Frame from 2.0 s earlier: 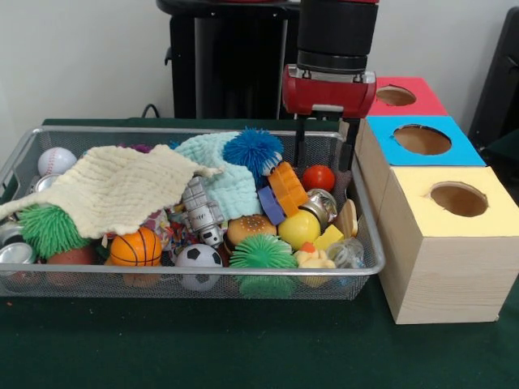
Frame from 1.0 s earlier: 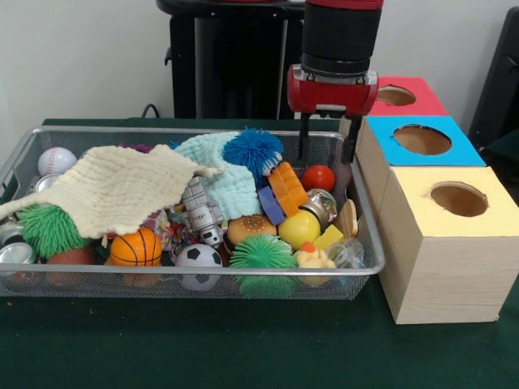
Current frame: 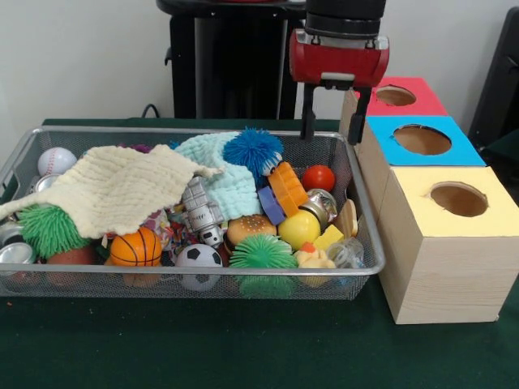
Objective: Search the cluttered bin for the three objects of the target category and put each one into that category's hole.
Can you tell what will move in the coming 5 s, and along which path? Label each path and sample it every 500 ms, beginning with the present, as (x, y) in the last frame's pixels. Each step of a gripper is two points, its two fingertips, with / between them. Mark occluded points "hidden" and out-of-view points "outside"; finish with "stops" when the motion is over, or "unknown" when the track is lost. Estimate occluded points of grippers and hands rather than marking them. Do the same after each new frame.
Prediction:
gripper: (345, 141)/(310, 139) (347, 188)/(311, 186) (352, 246)/(314, 244) (351, 266)/(314, 264) (357, 269)/(323, 267) (356, 270)/(322, 268) (356, 270)/(323, 268) (356, 269)/(323, 267) (350, 261)/(317, 259) (347, 247)/(315, 244) (348, 249)/(318, 248)

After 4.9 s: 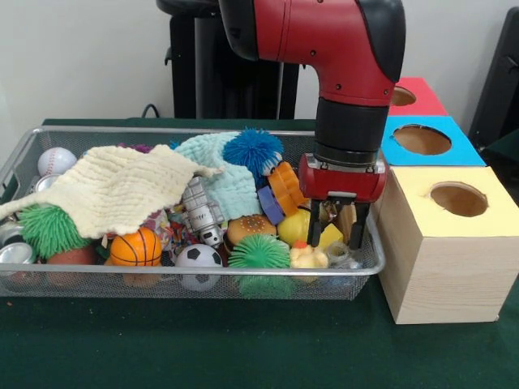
yellow rubber duck: (308, 261) (303, 255) (297, 254) (296, 251) (299, 252) (300, 252) (301, 251) (302, 253) (303, 254) stops
gripper: (347, 248)/(317, 247) (343, 258)/(313, 258) (349, 257)/(318, 257) (357, 242)/(325, 242) (354, 246)/(323, 245) (347, 255)/(316, 253) (347, 255)/(316, 251) (351, 253)/(321, 248) (353, 257)/(323, 252) (352, 259)/(322, 255) (349, 258)/(327, 254)

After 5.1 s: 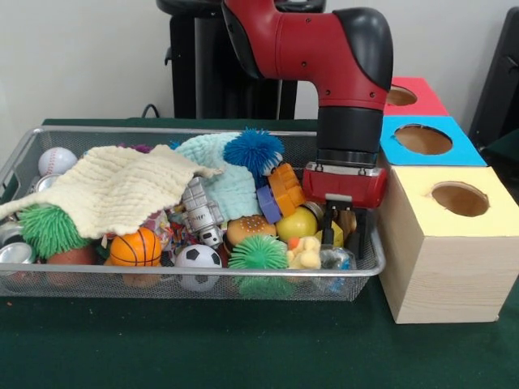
crushed clear plastic bottle: (334, 268) (334, 268) (334, 262) (338, 234) (341, 209) (331, 244) (334, 252) stops
yellow rubber duck: (304, 257) (304, 257) (304, 257) (315, 271) stops
flat wooden piece: (346, 223) (346, 223) (345, 216) (344, 205) stops
gripper: (350, 258)/(328, 254) (347, 257)/(330, 254) (337, 249)/(336, 249) (347, 221)/(347, 221) (352, 195)/(352, 195) (373, 153)/(373, 153) (378, 107)/(378, 107) (369, 111)/(369, 111) (346, 144)/(346, 144) (339, 180)/(339, 180) (344, 196)/(341, 195)

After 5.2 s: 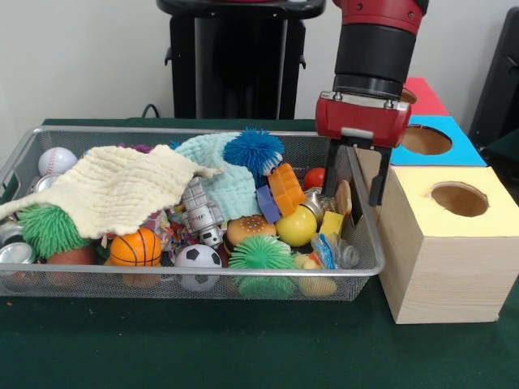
gripper: (365, 203)/(330, 196) (375, 211)/(339, 205) (353, 223)/(317, 215) (314, 240)/(281, 232) (336, 254)/(302, 248) (372, 256)/(338, 252) (370, 258)/(336, 254) (366, 245)/(333, 240) (360, 234)/(328, 229) (343, 242)/(313, 236) (340, 249)/(311, 243)

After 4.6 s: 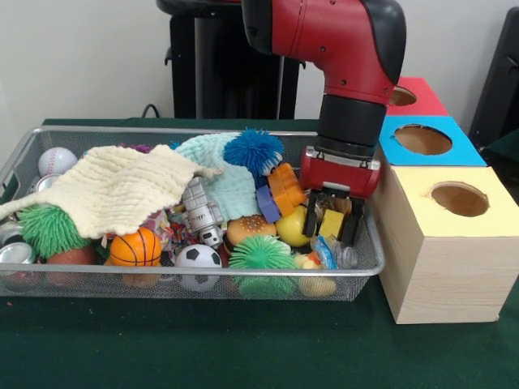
crushed clear plastic bottle: (334, 254) (334, 255) (334, 256) (334, 256) (334, 256) (334, 256) (334, 256) (332, 259) (332, 263) stops
gripper: (343, 242)/(313, 236) (340, 250)/(311, 243) (345, 250)/(315, 244) (353, 239)/(322, 234) (354, 245)/(322, 240) (351, 234)/(320, 229) (342, 233)/(312, 227) (328, 240)/(297, 234) (328, 250)/(297, 245) (340, 260)/(308, 257) (340, 264)/(309, 261)

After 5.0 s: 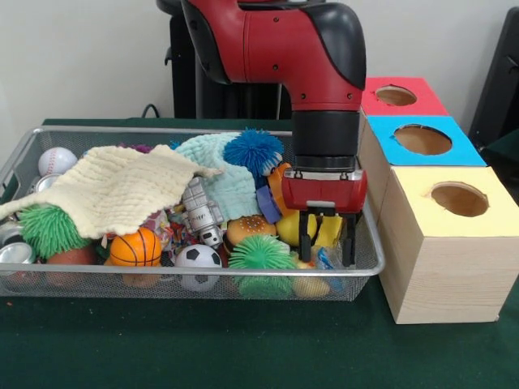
crushed clear plastic bottle: (334, 267) (333, 267) (335, 266) (335, 257) (336, 250) (336, 250) (336, 250) (336, 250) (336, 250) (336, 250) (338, 259)
gripper: (340, 264)/(308, 262) (334, 264)/(311, 262) (331, 260)/(318, 259) (348, 240)/(335, 239) (376, 211)/(376, 211) (377, 202)/(377, 202) (374, 182)/(374, 182) (350, 202)/(350, 202) (338, 220)/(306, 212) (335, 224)/(303, 217) (324, 237)/(294, 229)

